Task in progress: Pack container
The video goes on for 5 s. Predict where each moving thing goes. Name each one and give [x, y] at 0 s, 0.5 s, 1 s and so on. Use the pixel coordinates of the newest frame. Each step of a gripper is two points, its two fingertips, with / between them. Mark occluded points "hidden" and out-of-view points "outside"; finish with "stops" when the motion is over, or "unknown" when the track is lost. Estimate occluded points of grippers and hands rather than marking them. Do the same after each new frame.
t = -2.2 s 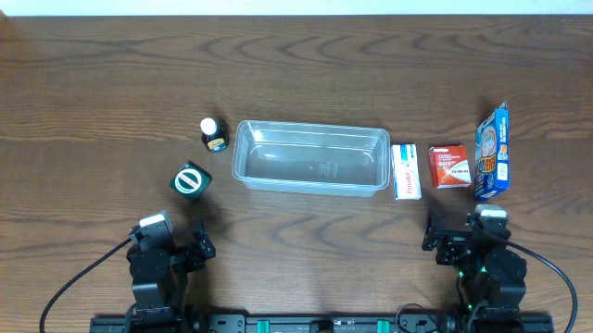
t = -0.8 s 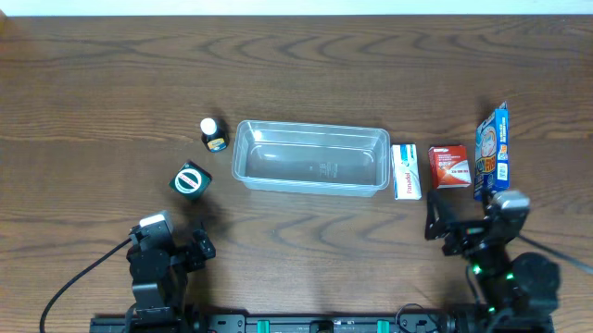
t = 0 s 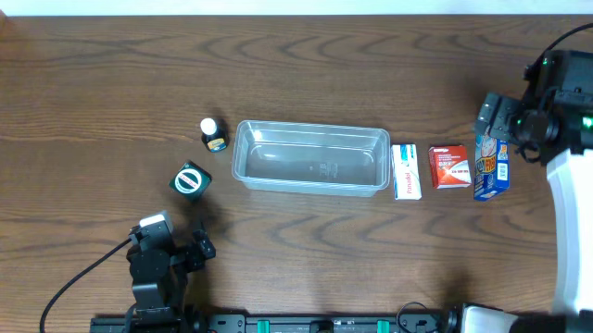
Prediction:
blue carton with white back: [492, 154] [492, 154] [492, 154] [492, 153] [490, 152] [440, 115] [344, 118] [330, 141] [335, 149] stops
right gripper: [481, 117]/[509, 124] [487, 126]/[513, 131] [483, 132]/[508, 137] [484, 133]/[506, 138] [486, 133]/[506, 139] [443, 122]/[458, 118] [357, 135]/[362, 118] [339, 150]/[340, 134] [345, 157]/[346, 138] [346, 147]/[354, 131] [346, 133]/[363, 123]

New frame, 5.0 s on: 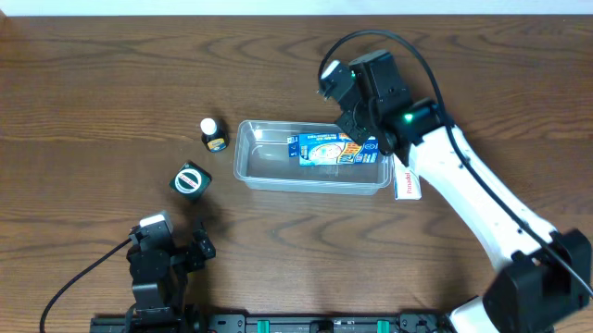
blue carton with white back: [335, 149] [335, 149] [337, 156] [334, 162] stops
small red box: hidden hidden [447, 166] [447, 166] [447, 166] [447, 166] [447, 166] [445, 165] [442, 164] [438, 164] [431, 165]
right gripper: [346, 133]/[363, 123] [343, 139]/[361, 130] [341, 150]/[357, 141] [353, 147]/[368, 138] [386, 132]/[404, 127] [428, 133]/[451, 136] [439, 150]/[465, 157] [436, 160]/[462, 167] [434, 161]/[460, 168] [431, 162]/[456, 169] [428, 164]/[453, 169]

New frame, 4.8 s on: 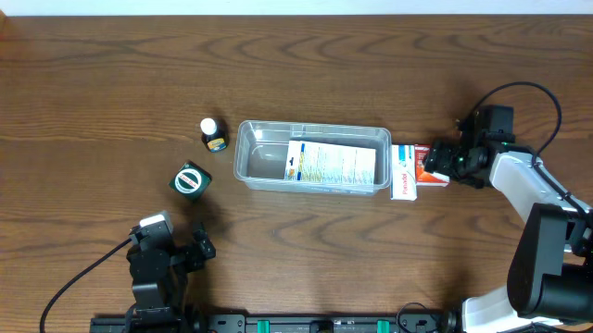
small red box: [432, 165] [430, 166] [430, 166] [430, 166] [431, 165] [434, 166] [413, 127] [353, 135] [338, 152] [342, 164] [348, 167]
right gripper: [427, 163]/[452, 169] [430, 165]/[454, 169] [424, 164]/[452, 167] [417, 164]/[450, 164] [415, 164]/[448, 165] [418, 165]/[449, 165] [406, 141]/[426, 127] [354, 151]/[367, 132] [339, 164]/[351, 145] [342, 175]/[352, 154] [342, 174]/[354, 151]

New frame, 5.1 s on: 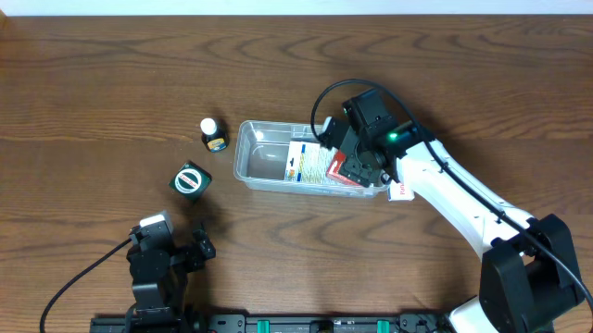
white Panadol box: [400, 173] [400, 173] [407, 172] [413, 171] [420, 170] [417, 168] [415, 167] [416, 167] [417, 167] [415, 155] [407, 129]
right gripper: [342, 174]/[355, 150] [355, 156]/[368, 139] [375, 160]/[392, 150] [394, 163]/[415, 160] [414, 166]/[439, 171] [415, 158]/[440, 161] [414, 154]/[439, 155] [410, 156]/[435, 158] [406, 159]/[432, 160] [404, 150]/[428, 149] [398, 133]/[422, 127]

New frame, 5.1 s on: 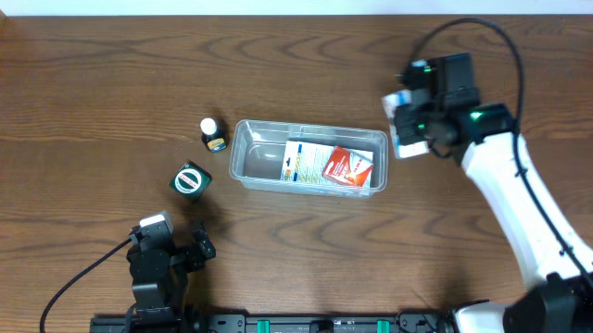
white Panadol box: [405, 124] hidden hidden [303, 149] stops
left gripper: [201, 223]/[196, 229] [201, 223]/[196, 229] [201, 223]/[196, 229] [201, 223]/[196, 229] [201, 223]/[196, 229] [201, 223]/[196, 229] [201, 222]/[196, 228] [199, 217]/[193, 224] [198, 213]/[190, 219] [194, 159]/[172, 164] [207, 107]/[182, 113]
right gripper: [397, 130]/[421, 123] [321, 164]/[329, 142] [327, 161]/[330, 139] [326, 161]/[332, 137] [322, 162]/[333, 138] [342, 142]/[356, 127] [373, 115]/[389, 112] [391, 109]/[404, 108] [410, 103]/[418, 104] stops

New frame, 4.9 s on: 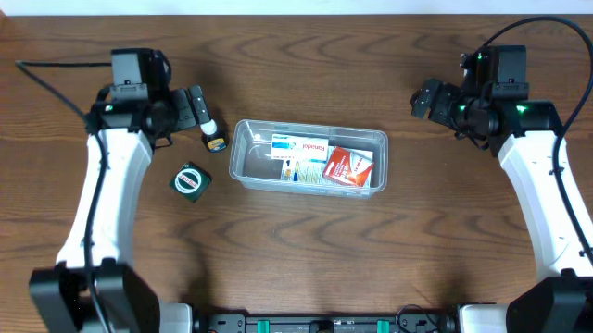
small dark bottle with white cap: [213, 135] [213, 135] [213, 135] [213, 135] [213, 136] [213, 136] [213, 133] [219, 129] [248, 137] [253, 137] [265, 164]
left gripper: [204, 105]/[178, 111] [221, 118]/[196, 122] [225, 125]/[200, 129] [225, 130]/[202, 133] [223, 130]/[202, 133] [223, 130]/[202, 133] [222, 129]/[201, 131] [228, 129]/[206, 127] [258, 138]/[236, 133] stops

